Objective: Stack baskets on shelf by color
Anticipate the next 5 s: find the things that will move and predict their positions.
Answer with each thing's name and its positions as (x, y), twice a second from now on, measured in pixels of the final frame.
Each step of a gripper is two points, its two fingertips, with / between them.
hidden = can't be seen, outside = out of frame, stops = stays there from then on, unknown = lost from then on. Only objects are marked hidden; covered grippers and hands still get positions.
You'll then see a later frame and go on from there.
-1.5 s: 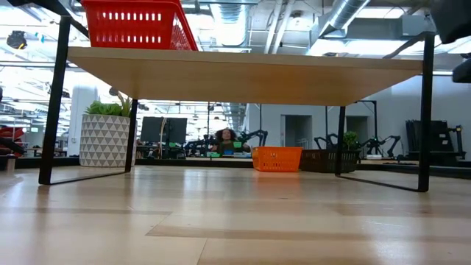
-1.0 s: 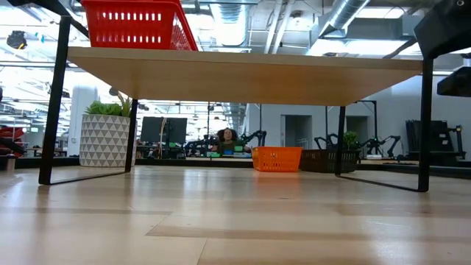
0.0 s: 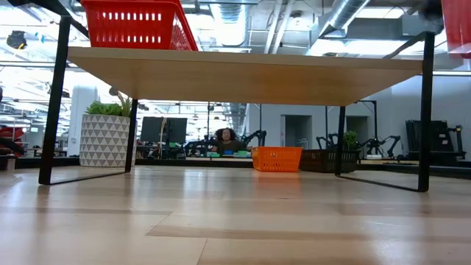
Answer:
red plastic basket: (465, 22) (330, 11) (196, 1) (175, 5) (173, 9) (167, 11) (166, 12) (160, 14) (149, 19) (142, 22) (142, 22)
robot's right gripper: outside outside outside (188, 8)/(188, 9) (189, 4)/(189, 6) (184, 6)/(184, 8) (185, 10)/(185, 13) (185, 11)/(185, 14) (185, 10)/(185, 17) outside/(183, 8) outside

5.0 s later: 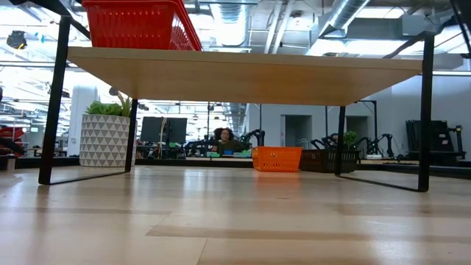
robot's left gripper: (73, 20)/(86, 8) (79, 17)/(92, 4) (80, 16)/(92, 2) (86, 18)/(97, 7) (85, 20)/(97, 9) stops

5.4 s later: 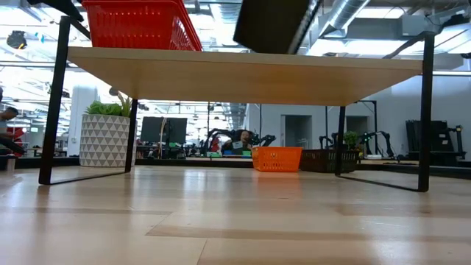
black plastic basket: (277, 15) (271, 21) (269, 27) (267, 33) (269, 35) (269, 35) (269, 35) (269, 35) (269, 35) (262, 35) (255, 35)
robot's right gripper: outside outside (279, 9)/(279, 10) outside/(270, 4) outside/(290, 3) (296, 21)/(298, 25) outside (345, 16)/(347, 22) (324, 66)/(326, 70) (307, 52)/(309, 58) (310, 43)/(311, 49)

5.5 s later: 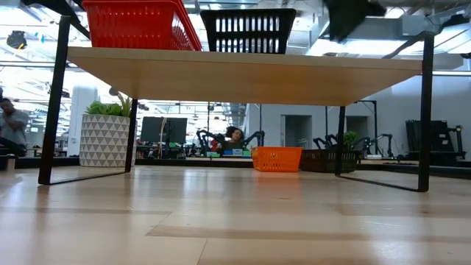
black plastic basket: (328, 160) (328, 160) (328, 160) (324, 160) hidden hidden (261, 47) (255, 29) (251, 14) stops
orange plastic basket: (277, 159) (277, 159) (277, 159) (268, 158) stops
robot's right gripper: (329, 49)/(337, 53) (333, 124)/(347, 126) (331, 156)/(344, 157) (340, 160)/(341, 160) (343, 105)/(344, 105) (320, 13)/(320, 13) outside outside outside (281, 6)/(284, 8) (280, 6)/(284, 10)

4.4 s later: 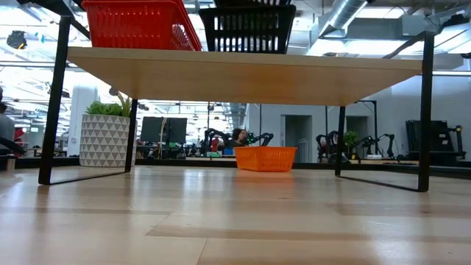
black plastic basket: (250, 12) (251, 13) (251, 15) (250, 16) (249, 18) (253, 23) stops
robot's left gripper: (77, 24)/(91, 16) (77, 24)/(91, 16) (77, 24)/(91, 16) (77, 24)/(91, 16) (77, 24)/(91, 16) (77, 24)/(91, 16) (77, 24)/(91, 15) (74, 17)/outside (65, 18)/outside outside outside
robot's right gripper: (282, 2)/(284, 4) (281, 6)/(284, 9) (277, 11)/(284, 17) (276, 7)/(282, 14) (273, 4)/(279, 11) outside/(286, 17) outside/(309, 17) outside outside outside outside

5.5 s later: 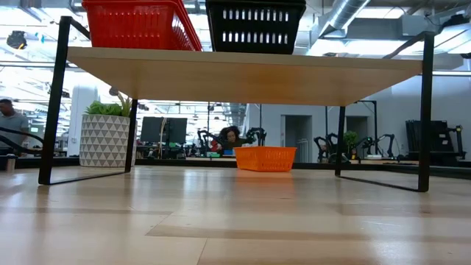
black plastic basket: hidden hidden hidden (7, 143) (80, 141) stops
robot's left gripper: outside outside outside (26, 142)/(26, 142) (105, 99)/(105, 99) outside outside outside outside outside outside

